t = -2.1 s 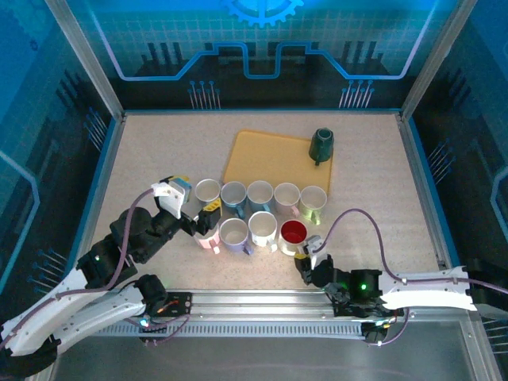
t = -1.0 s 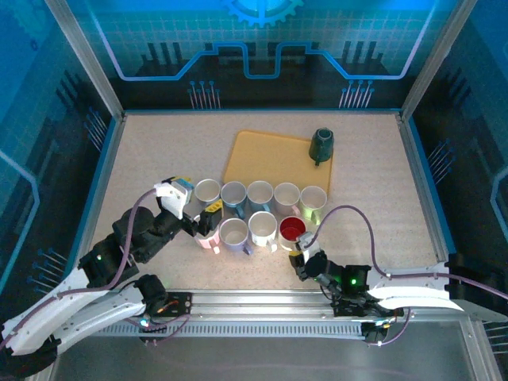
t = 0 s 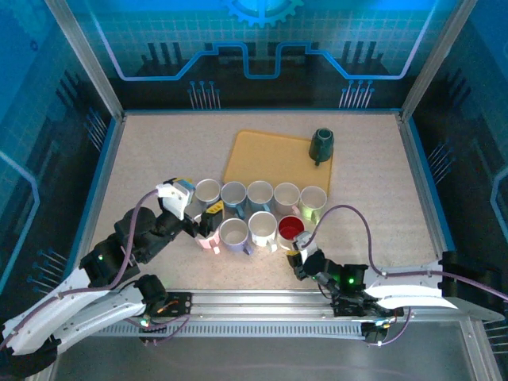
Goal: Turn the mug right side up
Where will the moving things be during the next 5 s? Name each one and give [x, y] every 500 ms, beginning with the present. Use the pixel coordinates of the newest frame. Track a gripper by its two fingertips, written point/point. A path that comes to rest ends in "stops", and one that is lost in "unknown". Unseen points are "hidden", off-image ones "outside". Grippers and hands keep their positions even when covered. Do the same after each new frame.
dark green mug: [321, 146] [321, 146] [321, 146] [321, 146] [321, 146] [321, 146] [321, 146] [321, 146] [320, 146] [315, 143] [304, 123]
robot's left gripper: [190, 181]/[220, 199] [190, 181]/[220, 199] [190, 181]/[220, 199] [191, 181]/[220, 200] [205, 169]/[236, 186] [271, 133]/[301, 145] [303, 132]/[331, 137] [309, 138]/[335, 143] [309, 137]/[327, 140] [306, 137]/[324, 138] [286, 123]/[299, 117]
robot's right gripper: [289, 248]/[293, 247] [287, 252]/[294, 248] [288, 253]/[298, 249] [287, 254]/[301, 248] [296, 231]/[312, 225] [334, 171]/[352, 180] [343, 168]/[360, 182] [343, 168]/[361, 182] [342, 170]/[359, 184] [343, 170]/[358, 183] [343, 168]/[357, 180]

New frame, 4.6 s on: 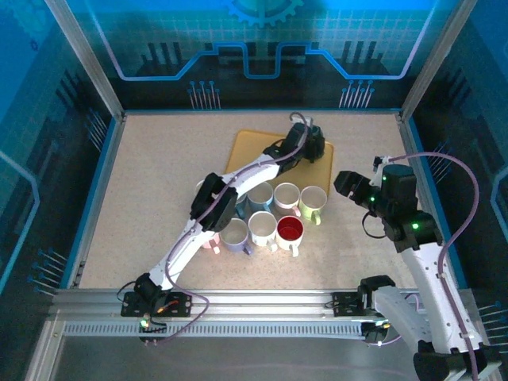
dark green mug: [314, 143] [301, 118] [288, 106] [284, 111] [284, 124] [285, 137] [301, 190] [323, 218] [330, 236] [317, 242] [317, 237]
robot's left gripper: [303, 136]/[320, 137] [285, 118]/[298, 111] [274, 94]/[276, 89] [272, 106]/[270, 106] [273, 112]/[271, 114] [258, 138]/[257, 143] [183, 156]/[202, 167] [168, 180]/[199, 189] [170, 182]/[201, 191] stops
robot's right gripper: [344, 170]/[359, 182] [342, 168]/[355, 179] [308, 157]/[312, 167] [289, 139]/[285, 146] [291, 136]/[287, 137] [292, 154]/[291, 155] [305, 203]/[308, 203] [334, 229]/[339, 228] [333, 249]/[338, 248] [317, 253]/[321, 252] [317, 247]/[322, 247]

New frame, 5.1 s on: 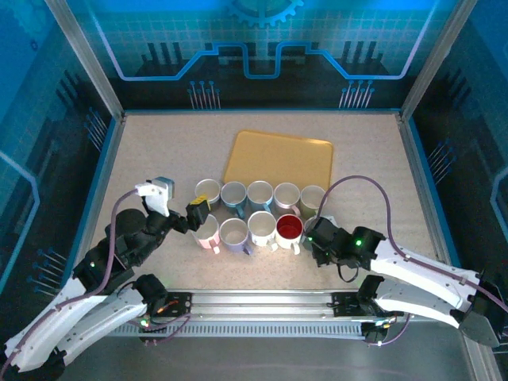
robot's left gripper: [172, 184]/[203, 193] [174, 183]/[205, 193] [176, 183]/[206, 193] [187, 184]/[217, 193] [145, 177]/[175, 168] [149, 186]/[177, 181] [158, 179]/[185, 175] [159, 178]/[186, 174] [159, 178]/[186, 174] [163, 177]/[189, 175] [163, 177]/[190, 175]
robot's right gripper: [317, 246]/[321, 246] [314, 244]/[321, 244] [308, 245]/[325, 245] [295, 213]/[326, 211] [303, 159]/[334, 161] [345, 173]/[373, 180] [340, 180]/[367, 185] [338, 169]/[365, 174] stops

